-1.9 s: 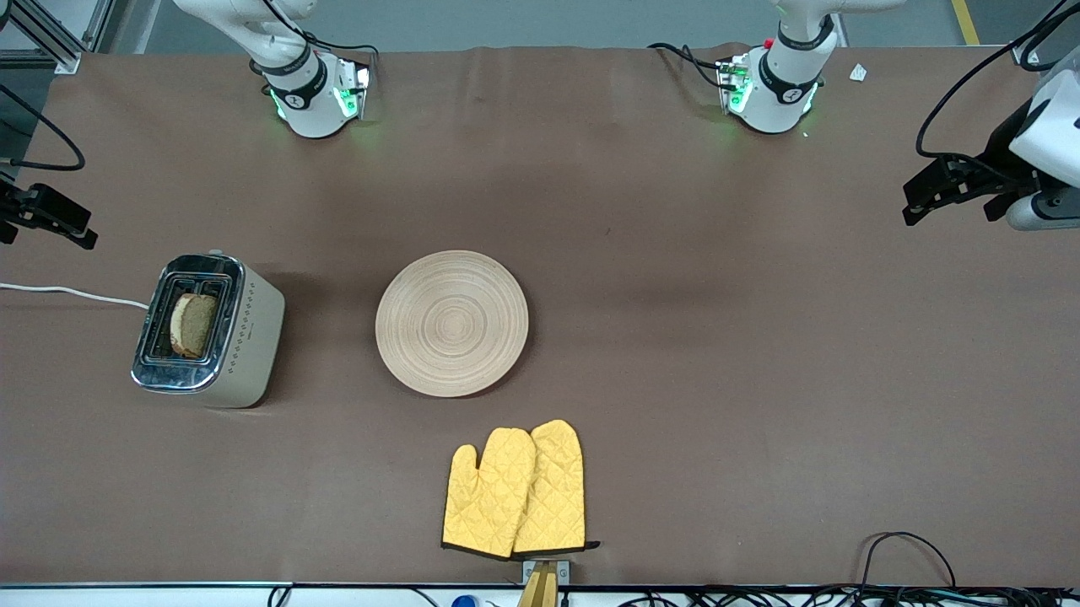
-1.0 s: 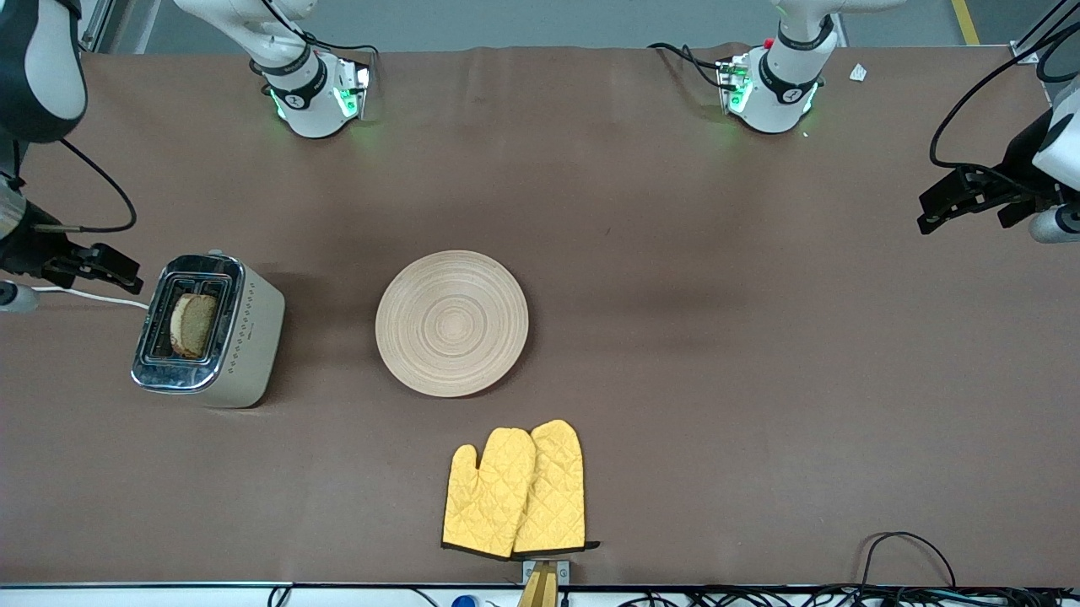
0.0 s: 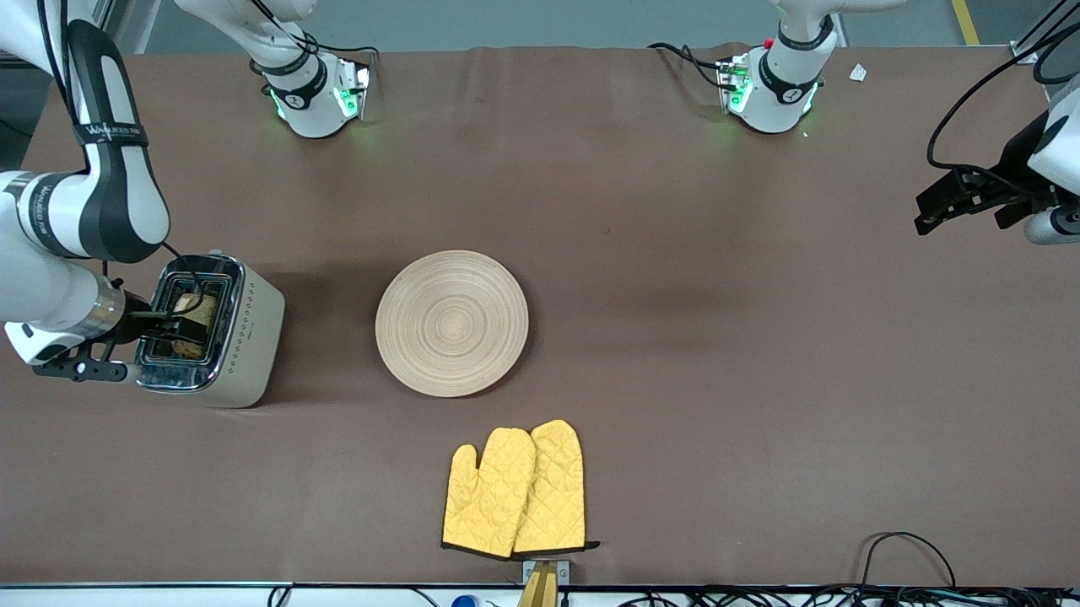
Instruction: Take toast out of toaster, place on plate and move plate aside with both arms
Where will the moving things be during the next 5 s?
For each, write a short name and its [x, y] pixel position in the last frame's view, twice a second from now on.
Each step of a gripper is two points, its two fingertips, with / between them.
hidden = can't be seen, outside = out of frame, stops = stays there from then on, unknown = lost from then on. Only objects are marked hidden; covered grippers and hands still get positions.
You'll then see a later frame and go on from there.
slice of toast: [194, 325] [194, 325] [194, 325] [228, 323] [334, 319] [392, 321] [411, 323] [422, 320] [422, 317] [412, 316] [406, 315]
robot's left gripper: [921, 228]/[994, 223] [920, 228]/[994, 223] [920, 228]/[993, 223] [918, 228]/[992, 223] [907, 232]/[980, 228] [911, 233]/[984, 228] [911, 232]/[983, 228] [897, 237]/[968, 234] [836, 264]/[901, 266] [797, 277]/[858, 281] [748, 283]/[799, 287]
robot's right gripper: [150, 336]/[201, 340] [168, 325]/[203, 328] [184, 324]/[190, 325] [193, 315]/[198, 315] [327, 304]/[331, 305] [381, 317]/[384, 318] [388, 319]/[391, 319] [400, 313]/[403, 312] [408, 307]/[411, 306] [381, 310]/[383, 309] [385, 309]/[387, 308]

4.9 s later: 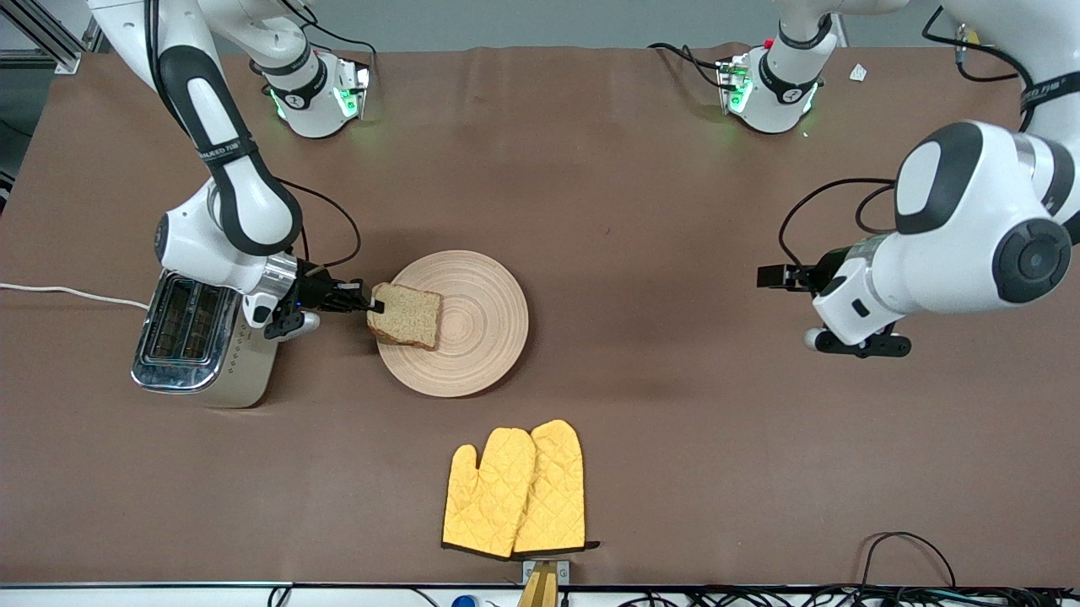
robot's left gripper: [758, 281]/[811, 285] [711, 292]/[754, 292] [674, 304]/[708, 299] [676, 302]/[709, 295] [663, 303]/[693, 294] [657, 307]/[682, 297] [624, 295]/[649, 290] [592, 298]/[609, 302] [551, 315]/[564, 325] [515, 318]/[527, 327] [501, 323]/[511, 331]
robot's right gripper: [381, 308]/[383, 308] [403, 308]/[406, 308] [386, 313]/[391, 311] [376, 314]/[402, 304] [373, 313]/[400, 305] [370, 309]/[396, 302] [309, 312]/[340, 301] [192, 266]/[236, 256] [97, 218]/[160, 212] [7, 187]/[84, 187] [4, 199]/[83, 200]

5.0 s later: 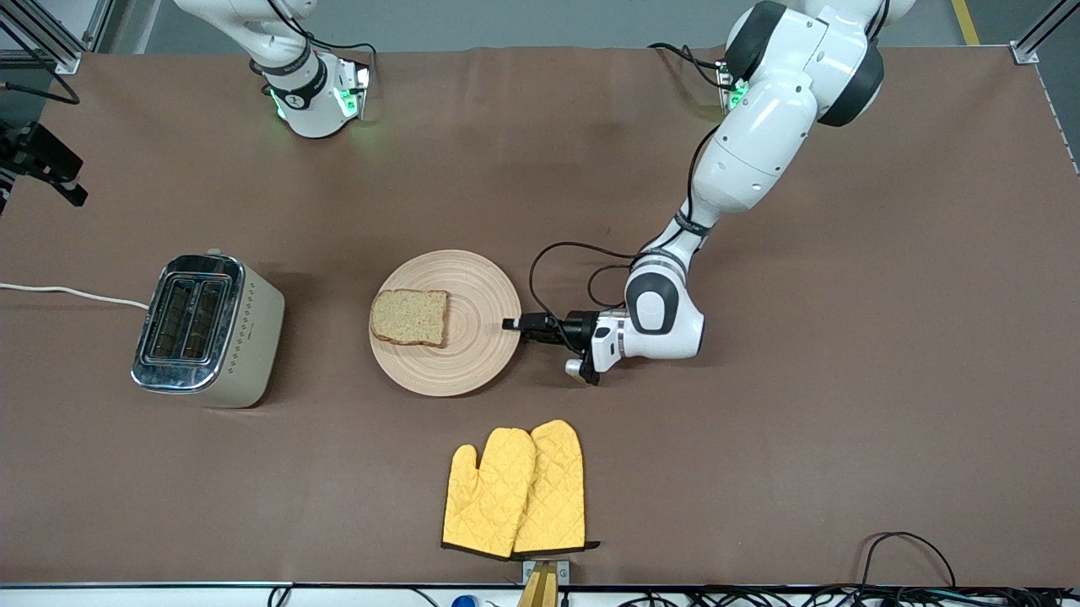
slice of toast: [410, 317] [407, 327] [432, 363] [509, 374] [618, 373] [713, 366] [742, 354] [759, 347] stops
round wooden plate: [445, 322] [445, 328] [471, 363] [551, 374] [658, 374] [750, 367] [776, 355] [791, 347] stops
robot's left gripper: [500, 324]/[510, 330] [504, 332]/[506, 333] [536, 363]/[538, 365] [623, 377]/[624, 378] [726, 380]/[726, 381] [817, 368]/[817, 369] [850, 352]/[849, 353] [862, 347]/[863, 355] [892, 343]/[904, 359] [905, 331]/[935, 344] [881, 298]/[940, 302]
robot's right gripper: [2, 201]/[81, 201] outside/[50, 232] outside/[70, 218] [30, 200]/[104, 203] [34, 203]/[107, 206] stops

